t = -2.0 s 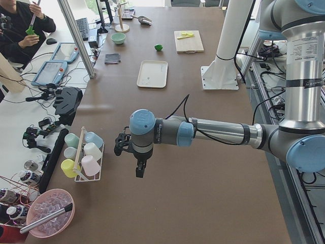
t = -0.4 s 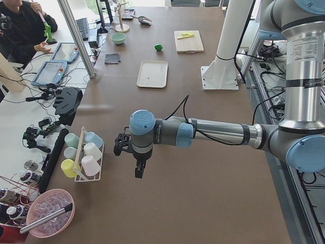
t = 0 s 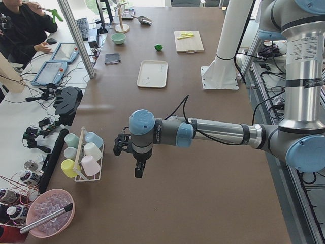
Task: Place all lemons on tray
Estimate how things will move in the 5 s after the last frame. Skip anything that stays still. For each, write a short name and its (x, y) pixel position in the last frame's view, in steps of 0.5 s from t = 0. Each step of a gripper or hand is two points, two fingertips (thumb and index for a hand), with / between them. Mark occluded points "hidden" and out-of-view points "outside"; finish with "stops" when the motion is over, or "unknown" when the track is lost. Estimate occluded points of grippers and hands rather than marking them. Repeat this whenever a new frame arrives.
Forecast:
green-handled reacher stick: (46, 11) (46, 12) (46, 13) (45, 14) (48, 19) (46, 15) (44, 12) (43, 10) (43, 14) (43, 17) (41, 19)
left gripper: (138, 178)/(140, 170) (137, 176)/(138, 169) (131, 169)/(133, 163) (123, 159)/(126, 153) (123, 153)/(125, 147) (126, 146)/(128, 141) (129, 140)/(131, 134) (132, 134)/(134, 129) (133, 133)/(135, 128) (134, 132)/(136, 128) (137, 132)/(139, 127)
right gripper: outside outside outside outside (161, 8)/(162, 6) (161, 20)/(161, 18) (160, 32)/(160, 30) (159, 42)/(159, 39) (159, 45)/(159, 42) (159, 48)/(159, 45) (158, 49)/(158, 45)
hand on the right: (33, 4)/(27, 4) (34, 4)/(29, 4) (34, 5)/(28, 4) (33, 6)/(28, 5) (35, 5)/(30, 5) (34, 4)/(29, 4) (34, 3)/(28, 3) (34, 2)/(29, 3) (36, 2)/(31, 3) (38, 2)/(34, 4) (38, 2)/(34, 4)

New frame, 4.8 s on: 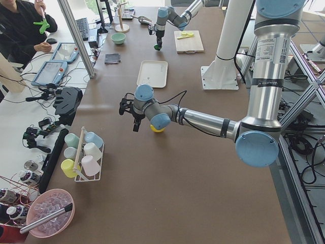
yellow lemon: (157, 127) (157, 127) (157, 127) (157, 127) (157, 127) (157, 127) (153, 113) (147, 93) (142, 75) (142, 73) (146, 74)
green lime: (158, 48) (156, 44) (154, 40) (153, 38) (152, 39) (152, 39) hidden hidden hidden hidden hidden
green-handled reacher stick: (43, 19) (39, 18) (36, 16) (34, 17) (36, 20) (38, 22) (39, 20) (41, 15) (42, 10) (40, 12) (39, 12)
left gripper: (135, 132)/(137, 127) (140, 132)/(142, 127) (146, 132)/(147, 127) (150, 132)/(151, 127) (154, 132)/(155, 127) (157, 133)/(158, 127) (154, 119)/(155, 113) (148, 98)/(149, 93) (143, 80)/(144, 75) (144, 78)/(145, 73) (148, 78)/(149, 74)
right gripper: (159, 50)/(159, 47) (157, 46)/(157, 43) (155, 42)/(155, 39) (154, 40)/(154, 37) (153, 41)/(153, 38) (153, 41)/(153, 38) (153, 44)/(153, 41) (152, 48)/(152, 45) (152, 52)/(152, 49) (153, 55)/(153, 52) (154, 60)/(154, 57)
hand on the right: (39, 2)/(35, 4) (38, 2)/(34, 4) (36, 2)/(32, 4) (35, 2)/(31, 3) (34, 2)/(30, 3) (33, 2)/(29, 3) (32, 2)/(28, 3) (31, 3)/(26, 3) stops

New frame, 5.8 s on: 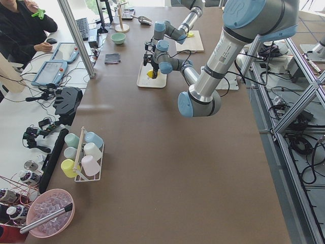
green-handled reacher stick: (37, 12) (40, 10) (43, 8) (30, 6) (30, 8) (42, 11) (40, 12) (39, 13) (37, 14) (38, 14) (40, 15)
left gripper: (154, 78)/(154, 74) (151, 78)/(152, 74) (148, 78)/(150, 74) (138, 83)/(140, 79) (126, 98)/(128, 95) (113, 119)/(116, 115) (117, 137)/(120, 132) (122, 155)/(125, 149) (127, 173)/(129, 166) (128, 176)/(130, 169) (127, 177)/(129, 170)
right gripper: (156, 66)/(156, 63) (152, 62)/(152, 59) (148, 58)/(149, 55) (144, 48)/(144, 45) (143, 37)/(144, 35) (145, 28)/(146, 26) (150, 21)/(150, 20) (154, 15)/(155, 13) (159, 8)/(159, 6) outside outside

